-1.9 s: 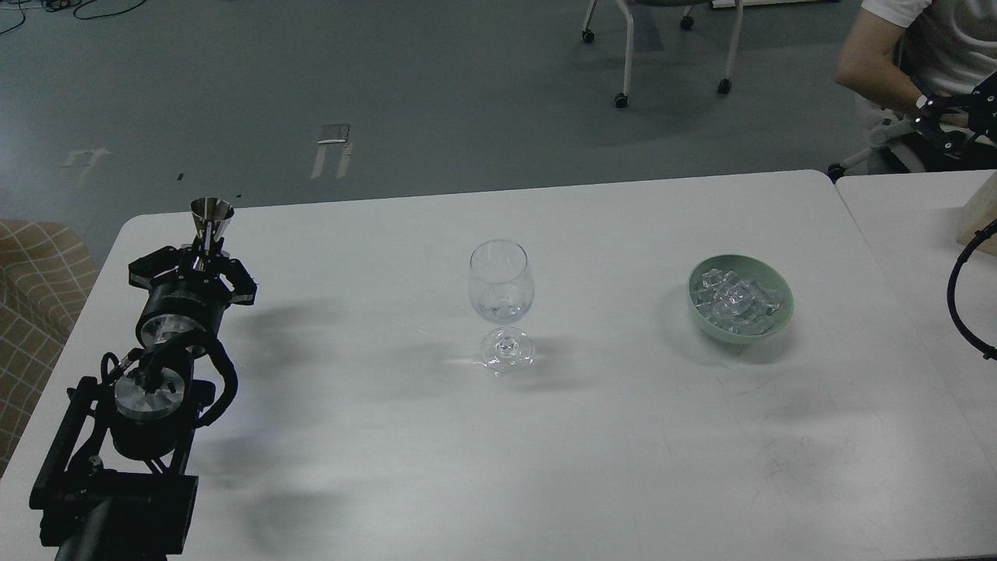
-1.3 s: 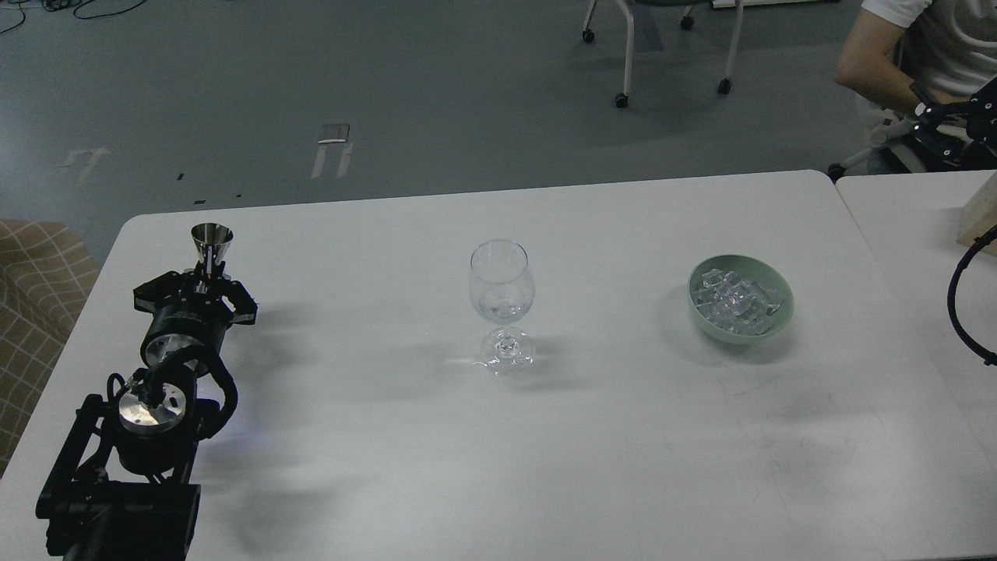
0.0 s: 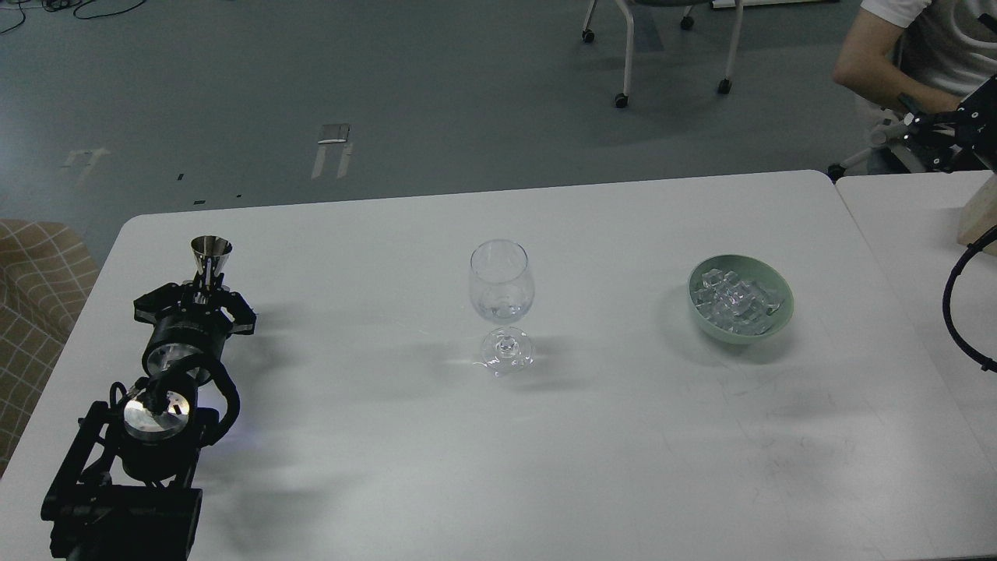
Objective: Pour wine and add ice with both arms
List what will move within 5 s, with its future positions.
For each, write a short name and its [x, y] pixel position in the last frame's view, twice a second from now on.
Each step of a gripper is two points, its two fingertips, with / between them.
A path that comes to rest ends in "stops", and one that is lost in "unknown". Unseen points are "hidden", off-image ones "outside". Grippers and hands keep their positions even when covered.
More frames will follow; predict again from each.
robot's left gripper: [200, 274]/[218, 276] [199, 273]/[222, 276] [194, 275]/[229, 280] [182, 268]/[239, 277] [178, 255]/[242, 265] [165, 197]/[240, 211] [195, 74]/[267, 120] [200, 59]/[244, 123] [199, 74]/[225, 139] [191, 13]/[224, 80] [129, 48]/[199, 108]
robot's right gripper: [980, 25]/[906, 96] [981, 25]/[907, 95] [980, 27]/[906, 97] [984, 27]/[910, 98] [983, 29]/[909, 99] [984, 27]/[909, 97] [986, 2]/[906, 74] outside/[888, 52] outside/[887, 46] outside/[890, 40] outside/[887, 47]

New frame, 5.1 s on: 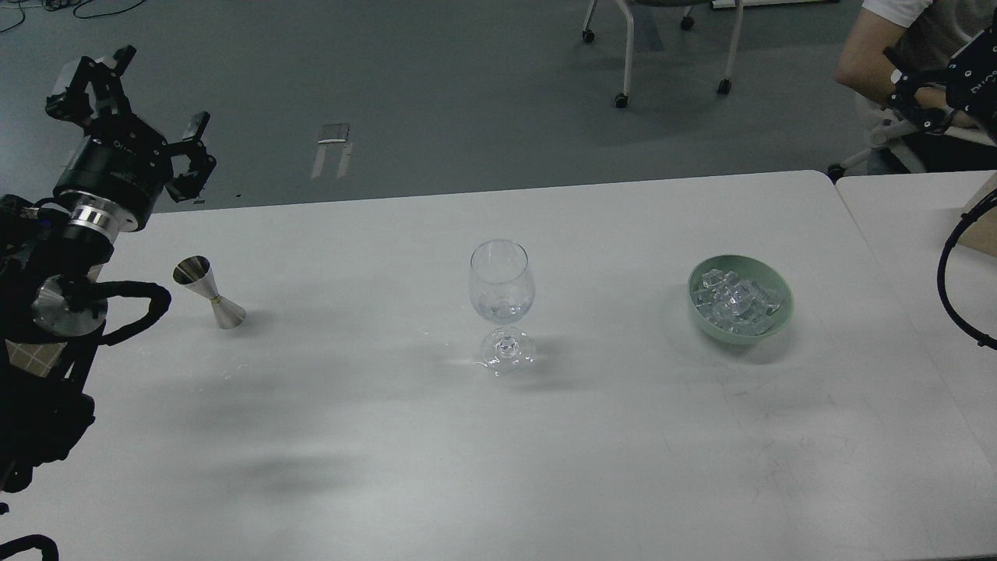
robot's left gripper: [129, 51]/[199, 110] [80, 35]/[167, 91] [95, 51]/[183, 104] [92, 51]/[181, 104] [102, 61]/[189, 112] [102, 74]/[188, 123] [116, 87]/[199, 134] [116, 92]/[199, 138] [115, 91]/[198, 137] [117, 98]/[199, 143] [120, 106]/[201, 151]
robot's right gripper: outside/[893, 50] outside/[882, 78] [784, 35]/[818, 82] [742, 140]/[804, 130] [743, 221]/[785, 198] [731, 286]/[774, 263] [692, 318]/[732, 295] [697, 312]/[738, 290] [701, 284]/[744, 263] [709, 306]/[752, 285] [722, 307]/[766, 287]

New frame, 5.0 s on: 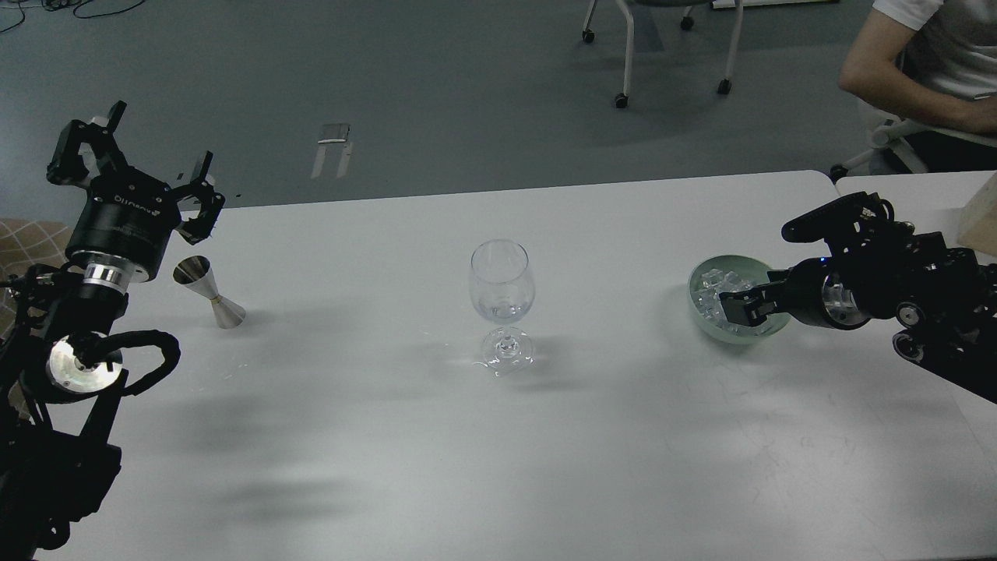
robot's right gripper: [725, 305]/[769, 285] [730, 303]/[775, 284] [732, 302]/[767, 288] [734, 304]/[765, 291] [737, 300]/[754, 292] [747, 289]/[761, 283] [762, 270]/[776, 265] [754, 276]/[768, 270] [746, 284]/[776, 273] [735, 296]/[764, 286] [726, 302]/[755, 292]

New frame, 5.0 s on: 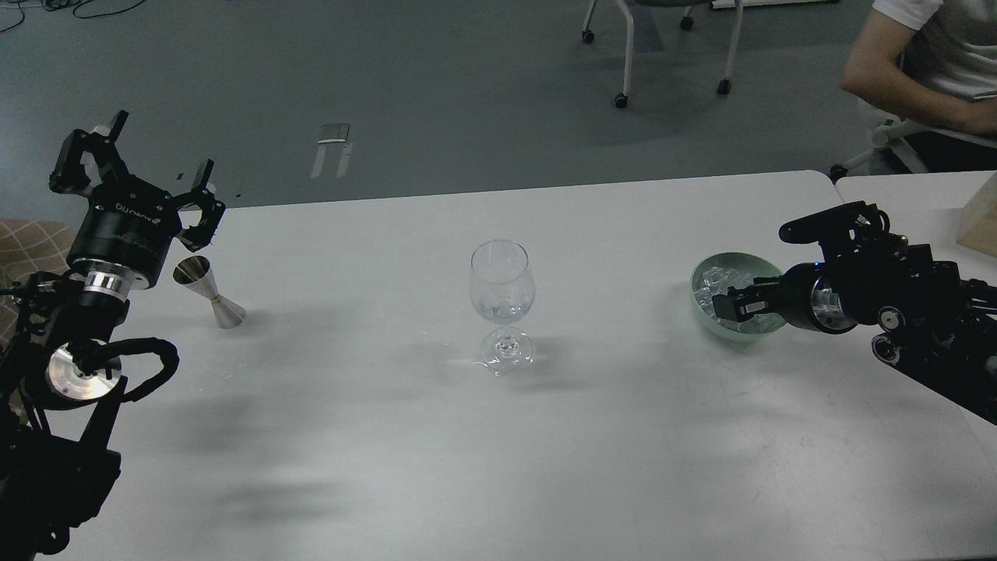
robot's right gripper: [726, 302]/[755, 292] [725, 294]/[754, 285] [737, 294]/[767, 285] [732, 299]/[760, 291] [734, 296]/[754, 290] [747, 289]/[747, 289] [745, 278]/[753, 276] [733, 287]/[761, 280] [737, 312]/[766, 304] [739, 306]/[768, 298] [731, 309]/[759, 303]

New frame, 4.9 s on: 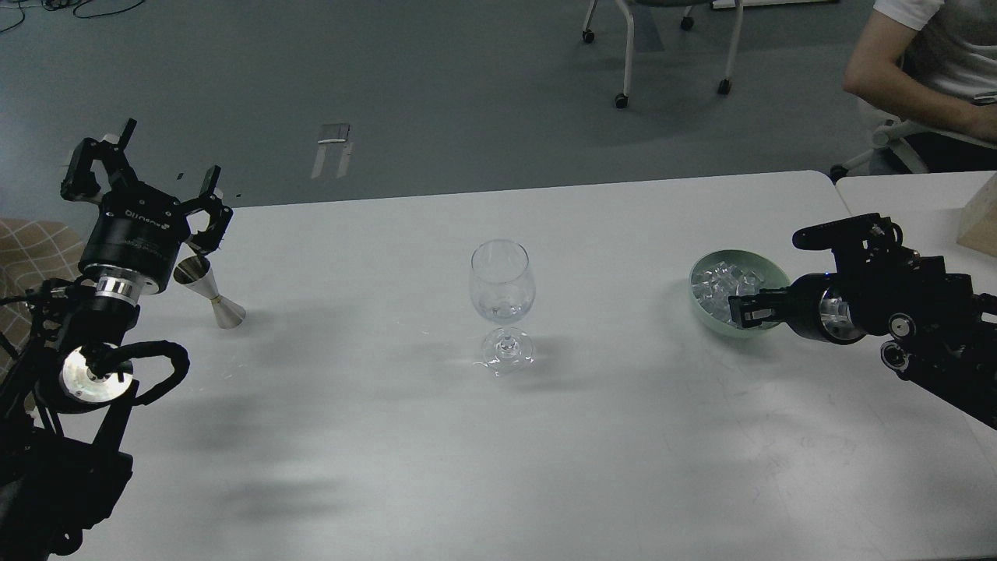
clear ice cube: [735, 301] [736, 298] [739, 298] [740, 296] [741, 262] [642, 222] [537, 196] [516, 212] [511, 241] [499, 291] [501, 304]
robot's right gripper: [731, 309]/[760, 303] [736, 306]/[747, 303] [742, 308]/[754, 305] [744, 308]/[751, 307] [744, 278]/[753, 276] [650, 235]/[658, 233] [517, 203]/[526, 201] [514, 230]/[525, 228] [508, 236]/[535, 229] [501, 232]/[554, 219] [531, 58]/[579, 82]

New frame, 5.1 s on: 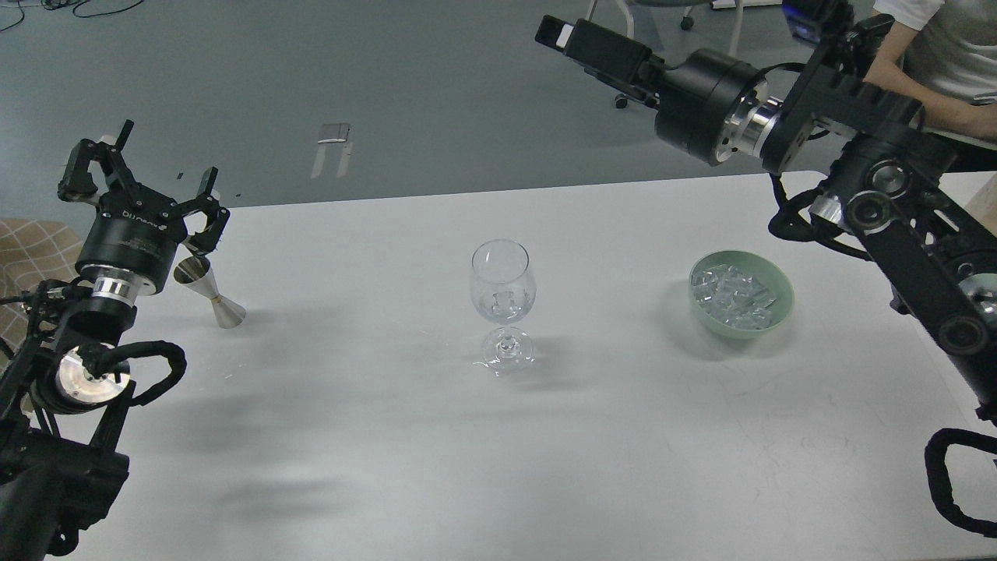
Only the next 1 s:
robot's left gripper: [129, 125]/[208, 167] [136, 122]/[213, 165] [158, 73]/[230, 121]
robot's right gripper: [550, 19]/[592, 56] outside outside

